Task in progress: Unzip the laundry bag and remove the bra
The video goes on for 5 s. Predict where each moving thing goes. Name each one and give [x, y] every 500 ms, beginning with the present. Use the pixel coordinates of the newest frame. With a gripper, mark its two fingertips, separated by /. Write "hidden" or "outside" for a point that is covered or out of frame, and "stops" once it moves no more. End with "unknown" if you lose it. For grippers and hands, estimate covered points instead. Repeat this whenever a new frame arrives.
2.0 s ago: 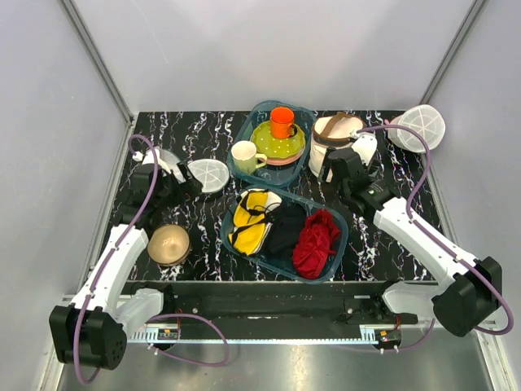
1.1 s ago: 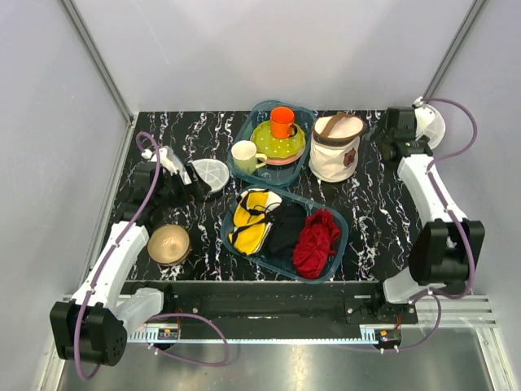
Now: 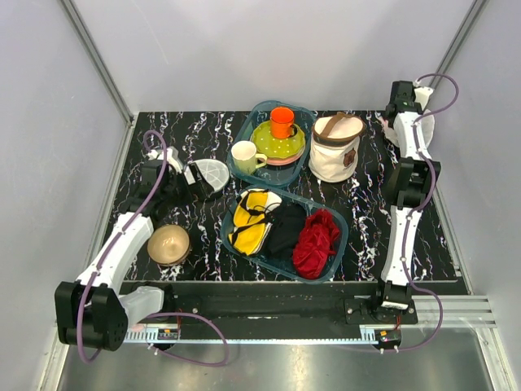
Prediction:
white mesh laundry bag with pink zipper: [410, 128] [381, 133] [380, 199] [378, 211] [375, 214] [355, 193] [319, 157] [309, 154] [310, 157] [310, 159] [299, 153]
robot's left gripper: [189, 197]/[212, 189] [190, 195]/[213, 187] [196, 198]/[218, 191] [196, 202]/[219, 195] [207, 206]/[228, 201] [218, 177]/[239, 175] [235, 159]/[250, 158] [252, 154]/[259, 142] [271, 154]/[273, 138] [287, 164]/[289, 148] [291, 148]/[291, 148]
robot's right gripper: [409, 133]/[409, 133] [409, 137]/[409, 137] [389, 190]/[411, 207] [357, 176]/[381, 190] [353, 195]/[365, 201] [359, 169]/[359, 169] [317, 144]/[317, 144] [307, 147]/[307, 147] [306, 152]/[306, 152] [306, 155]/[306, 155] [317, 149]/[332, 152]

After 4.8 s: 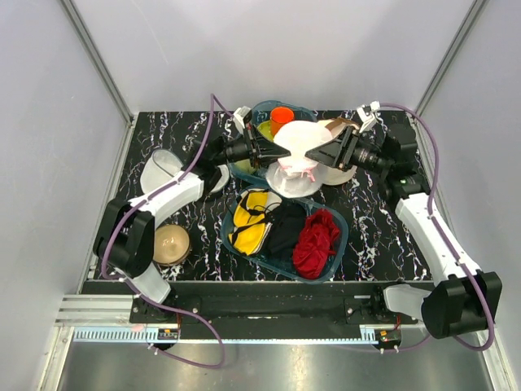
white mesh laundry bag with pink zipper: [299, 159] [300, 139] [296, 150] [295, 153] [295, 154] [296, 153] [295, 157] [293, 160] [293, 158] [313, 176] [327, 188]
robot's left gripper: [290, 153]/[290, 153] [302, 131]/[302, 131] [300, 139]/[300, 139] [301, 140]/[301, 140] [302, 141]/[302, 141] [303, 140]/[303, 140] [302, 143]/[302, 143] [292, 145]/[292, 145] [293, 141]/[293, 141] [300, 135]/[301, 133] [291, 139]/[308, 129]
robot's right gripper: [307, 154]/[312, 156] [341, 146]/[351, 148] [315, 168]/[320, 169] [310, 166]/[317, 167] [308, 163]/[313, 164] [311, 162]/[313, 162] [314, 166]/[314, 166] [323, 171]/[323, 171] [325, 170]/[325, 170] [330, 166]/[330, 166] [335, 167]/[335, 167]

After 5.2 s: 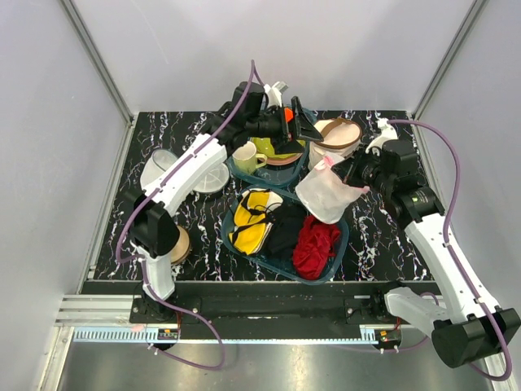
white mesh laundry bag with pink zipper: [330, 188] [326, 186] [326, 186] [326, 187] [326, 187] [322, 181] [326, 155] [362, 203] [363, 205] stops
robot's left gripper: [304, 148]/[321, 137] [307, 164]/[323, 148] [291, 160]/[306, 140] [300, 168]/[314, 143] [307, 173]/[319, 152] [317, 152]/[317, 152] [320, 121]/[320, 121] [308, 144]/[326, 134] [323, 150]/[342, 144] [344, 180]/[361, 173] [325, 189]/[340, 197]
robot's right gripper: [333, 168]/[333, 168] [331, 168]/[331, 168] [331, 168]/[331, 168] [329, 168]/[329, 168] [329, 170]/[329, 170] [347, 172]/[347, 172] [358, 167]/[358, 167] [358, 180]/[358, 180] [374, 175]/[374, 175] [379, 194]/[379, 194] [376, 190]/[376, 190]

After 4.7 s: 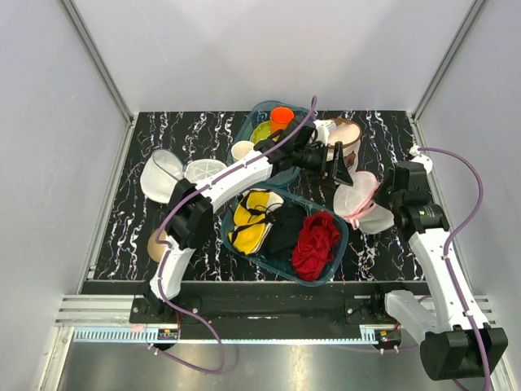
white mesh laundry bag with pink zipper: [364, 203] [369, 204] [371, 205] [373, 212] [374, 221] [369, 223] [369, 223] [371, 221] stops
robot's left gripper: [336, 185]/[353, 183] [338, 189]/[352, 208] [349, 191]/[365, 210] [354, 199]/[354, 199] [355, 176]/[370, 190] [356, 171]/[369, 192] [370, 188]/[379, 207] [374, 197]/[374, 197] [365, 162]/[379, 176] [358, 169]/[368, 186] [374, 195]/[377, 200]
robot's right gripper: [378, 191]/[378, 191] [375, 193]/[375, 193] [370, 192]/[370, 192] [378, 191]/[378, 191] [390, 199]/[390, 199] [388, 197]/[388, 197] [386, 196]/[386, 196] [398, 199]/[398, 199] [401, 195]/[401, 195] [385, 190]/[385, 190] [384, 189]/[384, 189]

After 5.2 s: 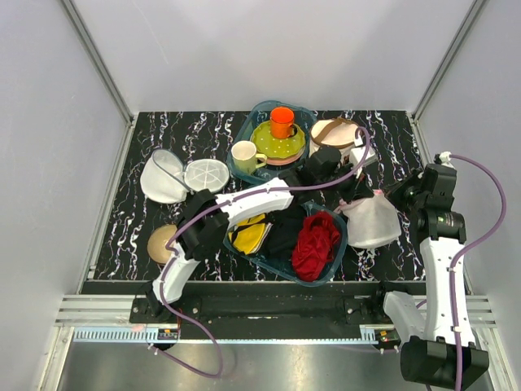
white mesh laundry bag with pink zipper: [372, 219] [364, 215] [351, 199] [362, 211] [365, 214] [379, 213] [382, 219] [382, 221] [382, 223] [381, 227] [378, 229]
robot's left gripper: [373, 194]/[373, 194] [355, 193]/[355, 193] [355, 185]/[355, 185] [365, 195]/[365, 195] [365, 199]/[365, 199] [364, 181]/[370, 195] [349, 172]/[360, 188] [366, 191]/[378, 210] [372, 208]/[373, 209] [369, 201]/[369, 201] [368, 204]/[368, 204]
robot's right gripper: [385, 189]/[385, 189] [395, 201]/[395, 201] [377, 183]/[386, 192] [372, 175]/[388, 193] [372, 188]/[372, 188] [387, 186]/[387, 186] [390, 195]/[390, 195] [389, 196]/[389, 196] [388, 197]/[388, 197] [387, 183]/[391, 189] [373, 192]/[378, 196]

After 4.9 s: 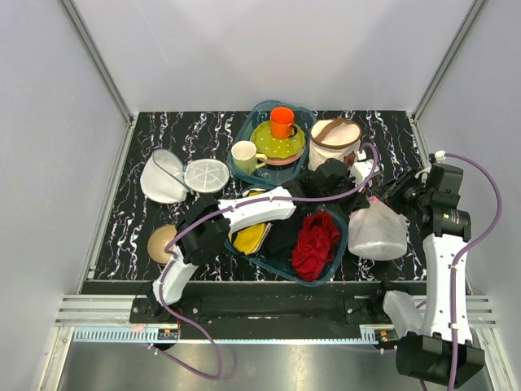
white mesh laundry bag with pink zipper: [378, 229] [378, 229] [378, 229] [375, 224] [368, 212] [367, 203] [404, 204] [380, 212] [371, 215] [372, 217] [386, 220]
robot's left gripper: [368, 204]/[368, 204] [368, 204]/[368, 204] [368, 205]/[368, 205] [362, 200]/[362, 200] [354, 184]/[354, 184] [355, 172]/[355, 172] [355, 156]/[367, 171] [370, 180]/[381, 199] [370, 176]/[381, 193] [374, 177]/[383, 192] [378, 191]/[378, 191]
robot's right gripper: [374, 190]/[378, 195] [371, 200]/[377, 205] [372, 201]/[372, 201] [389, 203]/[389, 203] [405, 191]/[405, 191] [408, 185]/[408, 185] [411, 188]/[411, 188] [402, 189]/[402, 189] [398, 187]/[398, 187] stops

